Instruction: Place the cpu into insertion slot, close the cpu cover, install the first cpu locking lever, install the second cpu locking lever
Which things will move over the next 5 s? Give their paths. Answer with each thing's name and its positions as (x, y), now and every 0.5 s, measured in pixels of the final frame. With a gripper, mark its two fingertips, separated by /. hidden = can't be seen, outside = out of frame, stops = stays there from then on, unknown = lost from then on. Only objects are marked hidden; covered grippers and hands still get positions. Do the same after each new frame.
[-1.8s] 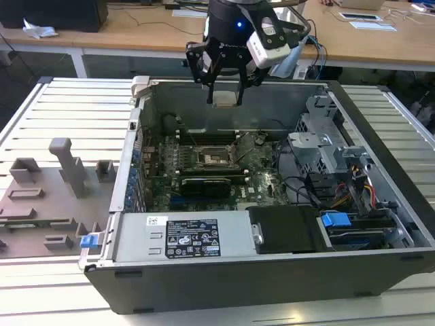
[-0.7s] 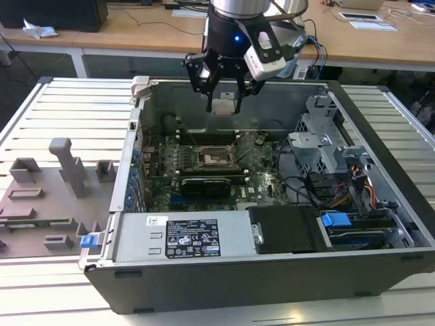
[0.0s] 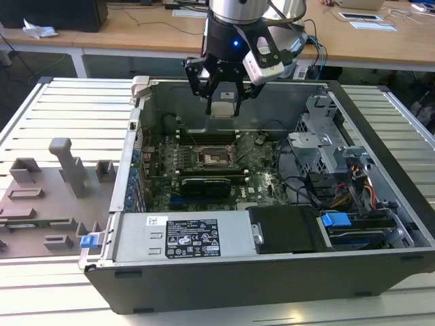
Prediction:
silver CPU chip: (222, 110) (222, 112) (222, 114) (222, 117) (221, 120) (221, 122) (221, 124) (220, 126) (220, 129) (220, 132) (219, 135)
gripper: (234, 115)/(210, 114) (233, 117)/(210, 116) (233, 119)/(210, 119) (233, 122)/(210, 121) (232, 124)/(210, 123) (232, 126)/(209, 125) (232, 128)/(209, 127) (231, 131)/(209, 130) (231, 133)/(209, 132) (231, 135)/(209, 135) (230, 138)/(209, 138)

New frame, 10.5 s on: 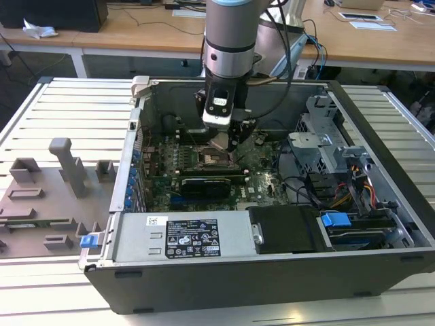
gripper: (230, 150)/(214, 140) (230, 151)/(216, 140) (230, 152)/(216, 140) (230, 152)/(217, 140) (229, 153)/(218, 140) (229, 153)/(219, 140) (228, 154)/(220, 140) (228, 155)/(221, 140) stops

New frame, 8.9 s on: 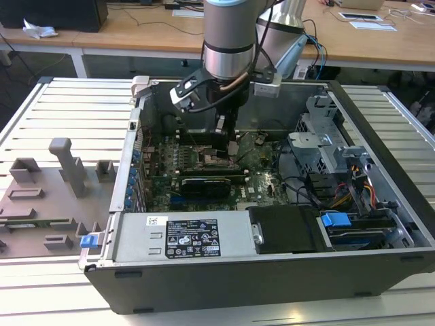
gripper: (223, 157)/(227, 143) (224, 157)/(226, 142) (225, 157)/(225, 142) (226, 156)/(224, 142) (226, 156)/(223, 141) (226, 156)/(223, 142) (221, 156)/(218, 142) stops

